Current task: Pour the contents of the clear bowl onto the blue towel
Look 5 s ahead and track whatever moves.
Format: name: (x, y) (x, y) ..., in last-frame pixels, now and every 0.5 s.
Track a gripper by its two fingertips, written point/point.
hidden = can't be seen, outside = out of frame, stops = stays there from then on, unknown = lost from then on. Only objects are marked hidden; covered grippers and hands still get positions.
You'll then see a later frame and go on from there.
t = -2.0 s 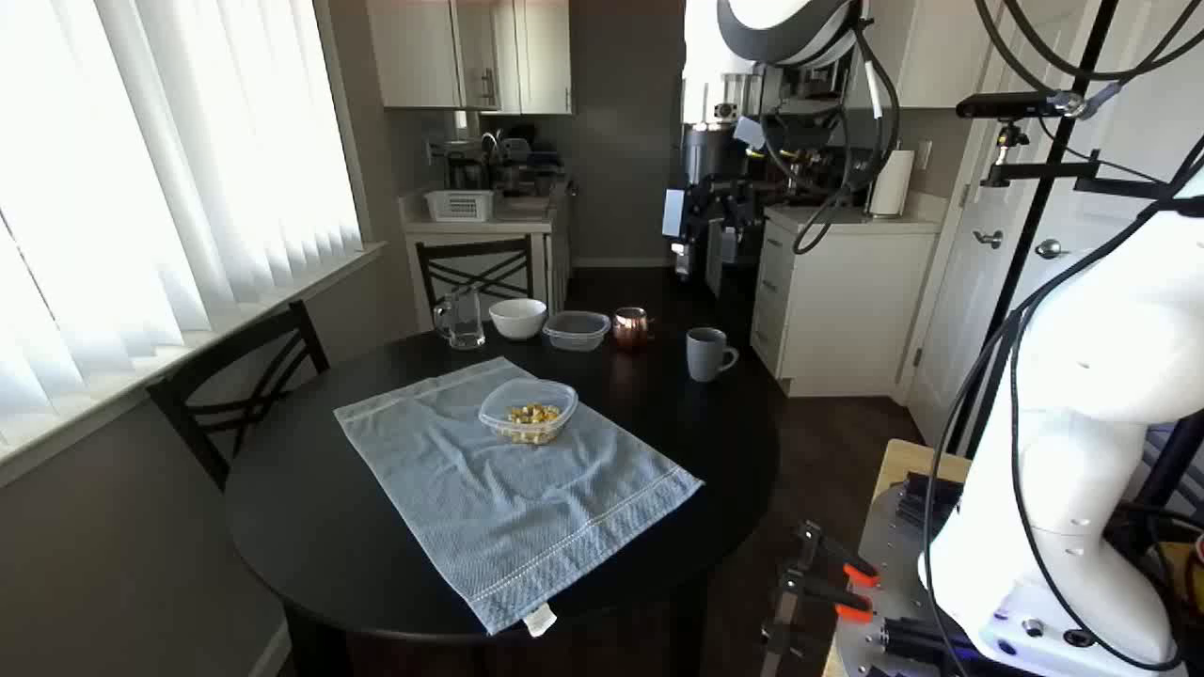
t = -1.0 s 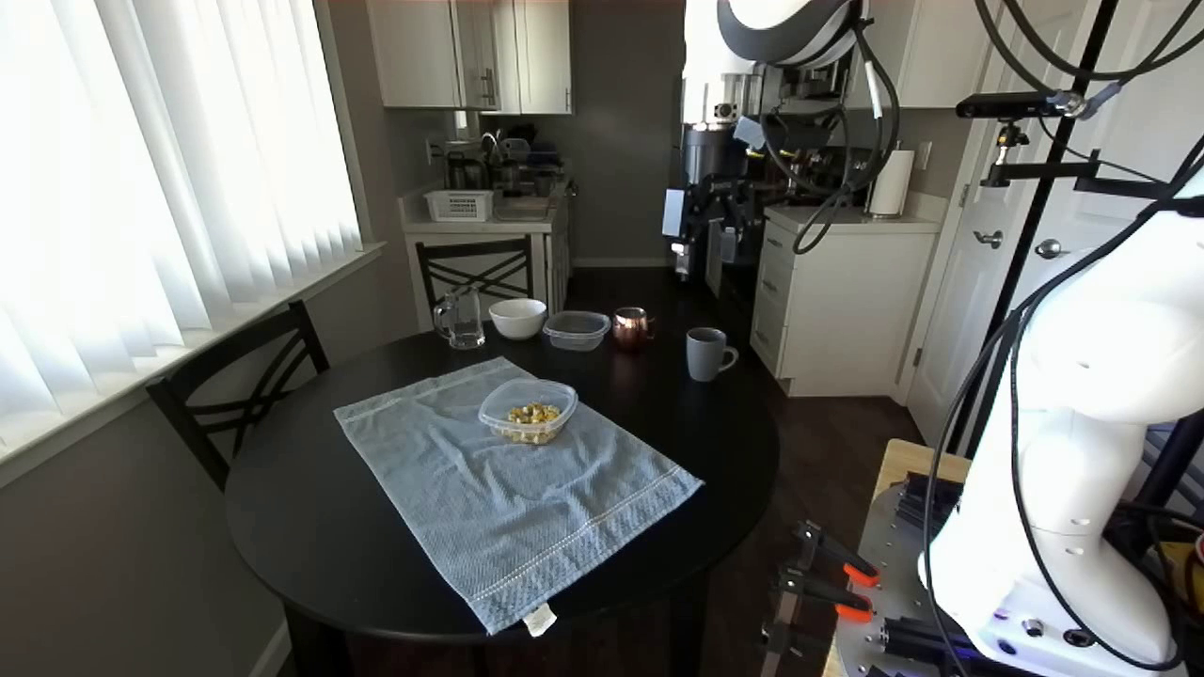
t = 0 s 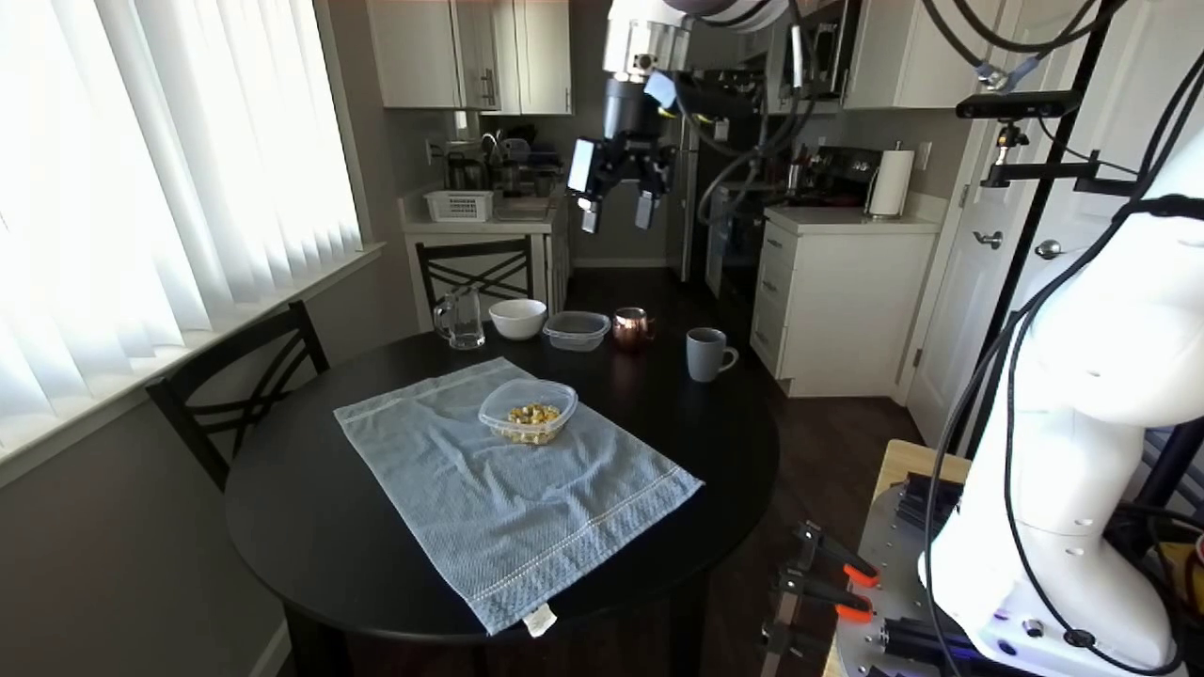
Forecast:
gripper: (641, 227)/(593, 232) (546, 268)/(486, 277) (530, 365)/(476, 392) (529, 364)/(476, 391) (529, 364)/(476, 391) (554, 365)/(510, 393) (542, 376)/(504, 403) (530, 409)/(494, 440) (546, 406)/(519, 437) (556, 396)/(535, 424) (555, 396)/(546, 410)

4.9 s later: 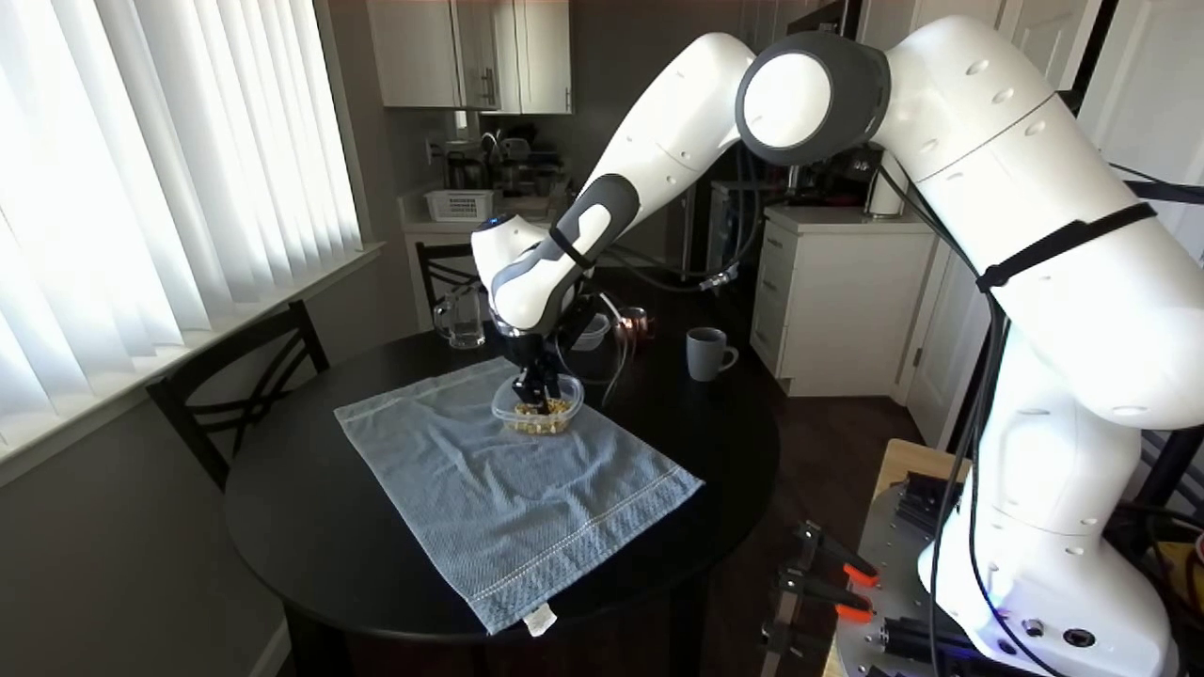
clear plastic bowl: (538, 402) (538, 402) (538, 402) (539, 402) (545, 404) (552, 400) (548, 387) (554, 363) (542, 378) (540, 417) (558, 388)
yellow wrapped candies: (542, 414) (542, 414) (542, 414) (543, 414) (550, 416) (555, 412) (550, 402) (558, 381) (542, 401) (532, 463) (554, 486)
gripper: (555, 396)/(545, 412) (562, 400)/(554, 413) (563, 395)/(546, 422) (557, 410)/(541, 434) (552, 420)/(545, 430) (547, 419)/(545, 421) (534, 387)/(531, 388) (543, 337)/(540, 337) (533, 335)/(530, 333) (528, 376)/(524, 373) (559, 328)/(556, 323)

